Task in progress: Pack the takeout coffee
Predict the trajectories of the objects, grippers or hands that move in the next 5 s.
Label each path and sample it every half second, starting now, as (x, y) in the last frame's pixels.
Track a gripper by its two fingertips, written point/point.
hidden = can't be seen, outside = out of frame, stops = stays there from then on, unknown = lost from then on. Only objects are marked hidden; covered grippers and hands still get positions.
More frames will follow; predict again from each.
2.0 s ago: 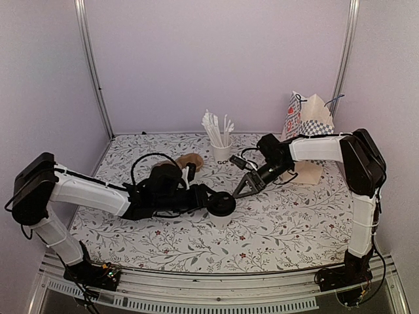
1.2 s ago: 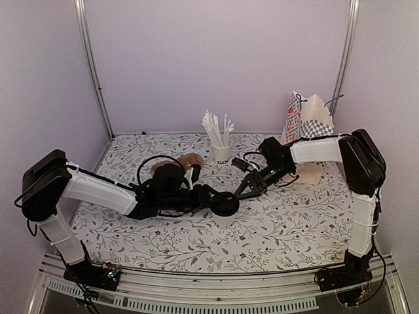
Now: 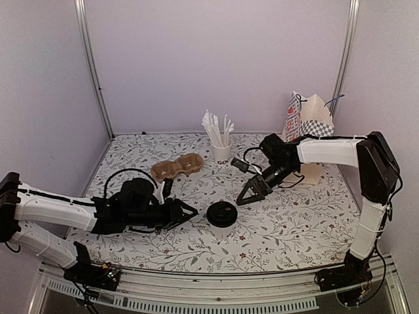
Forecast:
white coffee cup with black lid: (222, 219) (222, 219) (222, 220) (224, 220) (228, 220) (231, 219) (233, 218) (236, 217) (241, 218) (245, 219) (246, 218)
robot's left gripper: (190, 217)/(197, 212) (198, 219)/(205, 214) (201, 220)/(209, 215) (203, 219)/(210, 214) (210, 218)/(217, 214) (211, 218)/(218, 214) (216, 220)/(221, 217) (217, 218)/(223, 215) (215, 204)/(225, 202) (215, 205)/(227, 204) (220, 213)/(233, 212)
robot's right gripper: (238, 204)/(239, 201) (229, 217)/(225, 192) (224, 225)/(219, 199) (221, 228)/(217, 203) (228, 223)/(225, 200) (233, 229)/(229, 204) (230, 226)/(229, 203) (232, 225)/(232, 201) (236, 225)/(237, 200) (243, 230)/(242, 201) (255, 201)/(257, 179)

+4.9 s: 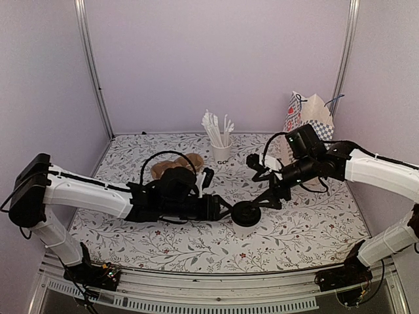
robot's left gripper: (219, 210)/(232, 209) (226, 209)/(240, 209) (234, 209)/(244, 209) (232, 209)/(243, 208) (232, 192)/(246, 194) (231, 181)/(245, 196) (241, 184)/(251, 209) (243, 192)/(250, 216) (243, 196)/(250, 220) (244, 200)/(250, 221) (244, 201)/(250, 219)
robot's right gripper: (252, 205)/(254, 181) (255, 211)/(257, 191) (252, 214)/(254, 199) (251, 215)/(251, 199) (259, 211)/(259, 191) (288, 186)/(293, 168) (292, 189)/(298, 172) (292, 189)/(298, 171) stops

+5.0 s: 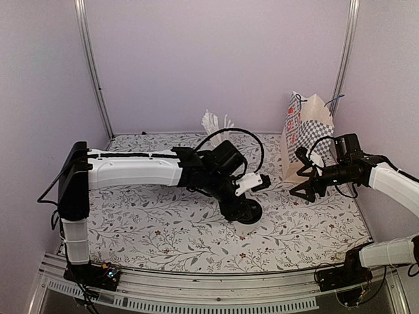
white coffee cup with black lid: (247, 217) (200, 196) (156, 184) (125, 184) stops
robot's left gripper: (244, 200)/(250, 218) (201, 180)/(212, 194) (137, 165)/(153, 169) (113, 174)/(129, 175) (110, 174)/(130, 175) (118, 147)/(139, 148) (192, 151)/(209, 160) (188, 157)/(204, 170) stops
robot's right gripper: (291, 192)/(298, 174) (291, 192)/(298, 174) (291, 193)/(298, 175) (291, 193)/(298, 175) (291, 193)/(298, 174) (298, 172)/(307, 158) (328, 120)/(337, 115) (336, 105)/(349, 104) (331, 108)/(341, 108) (328, 114)/(337, 114) (331, 117)/(334, 117)

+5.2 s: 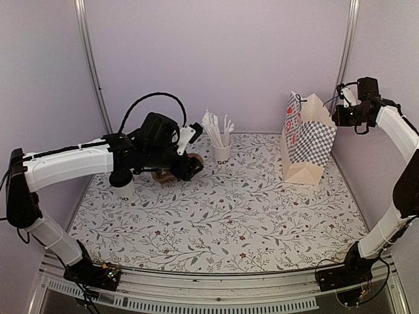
blue checkered paper bag: (307, 139) (306, 146) (294, 157) (290, 163) (289, 165) (291, 164) (291, 164) (290, 165) (285, 173) (282, 184) (282, 184)
robot's left gripper: (187, 156)/(202, 168) (186, 156)/(202, 168) (185, 155)/(200, 166) (185, 155)/(200, 166) (180, 154)/(195, 163) (181, 155)/(196, 164) (181, 155)/(196, 164) (180, 155)/(195, 163) (179, 154)/(194, 163) (173, 155)/(187, 163) (168, 156)/(178, 160)
robot's right gripper: (333, 118)/(333, 118) (330, 122)/(330, 122) (324, 134)/(324, 134) (322, 134)/(322, 134) (318, 136)/(323, 132) (311, 133)/(317, 128) (320, 129)/(328, 121) (295, 152)/(301, 143) (287, 158)/(287, 156) (290, 170)/(290, 163) (307, 156)/(307, 140)

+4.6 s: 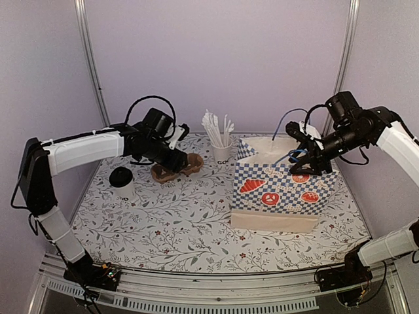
brown cardboard cup carrier: (177, 167) (177, 167) (176, 170) (175, 178) (173, 186) (173, 188) (173, 188) (173, 188) (174, 185) (175, 160) (185, 131)
robot's left gripper: (172, 157)/(186, 165) (166, 160)/(172, 161) (161, 175)/(162, 175) (167, 196)/(168, 197) (162, 194)/(170, 199) (164, 175)/(176, 181) (166, 179)/(176, 185) (170, 185)/(178, 190) (172, 185)/(178, 188) (170, 158)/(176, 161) (181, 123)/(187, 128)
robot's right gripper: (291, 172)/(290, 162) (313, 147)/(314, 131) (317, 129)/(324, 118) (318, 131)/(326, 120) (315, 135)/(323, 124) (314, 136)/(322, 124) (313, 139)/(321, 127) (312, 141)/(320, 130) (311, 141)/(319, 130) (317, 118)/(327, 107) (304, 133)/(311, 119)

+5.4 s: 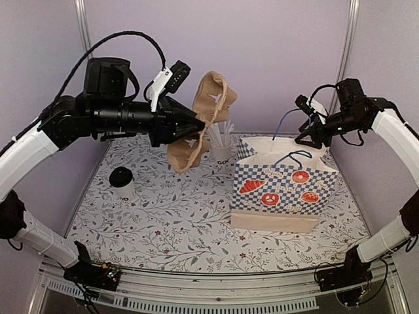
blue checkered paper bag: (282, 184) (277, 188) (268, 194) (261, 200) (259, 205) (256, 210) (251, 213) (250, 215) (250, 215) (249, 214) (246, 214)
brown cardboard cup carrier: (202, 122) (225, 125) (254, 135) (282, 145) (274, 172) (257, 191) (244, 202) (240, 208) stops
robot's left gripper: (199, 119)/(203, 125) (209, 116)/(213, 124) (257, 138)/(260, 149) (281, 143)/(284, 154) (275, 169)/(277, 180) (258, 189)/(260, 199) (243, 200)/(245, 209) (238, 208)/(240, 216) (238, 210)/(240, 218) (238, 206)/(240, 214) (235, 207)/(238, 214)
robot's right gripper: (296, 141)/(300, 131) (282, 142)/(282, 142) (281, 147)/(281, 147) (274, 155)/(274, 155) (272, 162)/(272, 162) (272, 164)/(270, 154) (297, 135)/(296, 120) (295, 151)/(296, 138) (300, 156)/(303, 142) (286, 178)/(283, 162) (274, 188)/(269, 174)

